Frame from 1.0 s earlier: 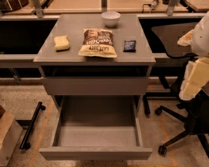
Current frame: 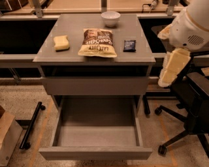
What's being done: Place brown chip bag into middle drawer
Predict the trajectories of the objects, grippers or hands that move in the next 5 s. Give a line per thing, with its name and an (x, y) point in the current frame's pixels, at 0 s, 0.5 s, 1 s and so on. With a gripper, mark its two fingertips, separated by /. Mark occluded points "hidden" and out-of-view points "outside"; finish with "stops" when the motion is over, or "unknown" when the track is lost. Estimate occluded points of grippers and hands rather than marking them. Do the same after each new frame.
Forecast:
brown chip bag: (98, 43) (98, 43) (98, 43) (98, 43) (98, 43) (98, 43) (98, 43) (97, 42) (99, 41) (101, 44) (102, 54)
robot gripper: (163, 84)/(159, 36) (147, 77)/(147, 32) (146, 78)/(144, 33) (131, 71)/(132, 31) (116, 62)/(120, 27) (106, 59)/(111, 28) (100, 58)/(104, 30) (98, 55)/(102, 36) (100, 52)/(102, 40) (104, 48)/(105, 44) (106, 56)/(107, 51)

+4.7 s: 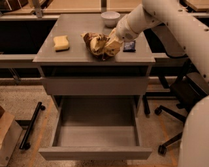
brown chip bag: (101, 46) (103, 58) (104, 71) (105, 85) (104, 99) (102, 115) (101, 121) (101, 122) (103, 124) (104, 127) (104, 132)
robot gripper: (104, 48)/(106, 44) (106, 60)/(108, 55) (107, 70)/(109, 65) (108, 80)/(109, 75) (107, 94)/(108, 88) (106, 110)/(107, 104) (104, 116)/(105, 111) (103, 117)/(104, 113) (105, 120)/(106, 115) (106, 124)/(107, 118) (105, 132)/(106, 123)

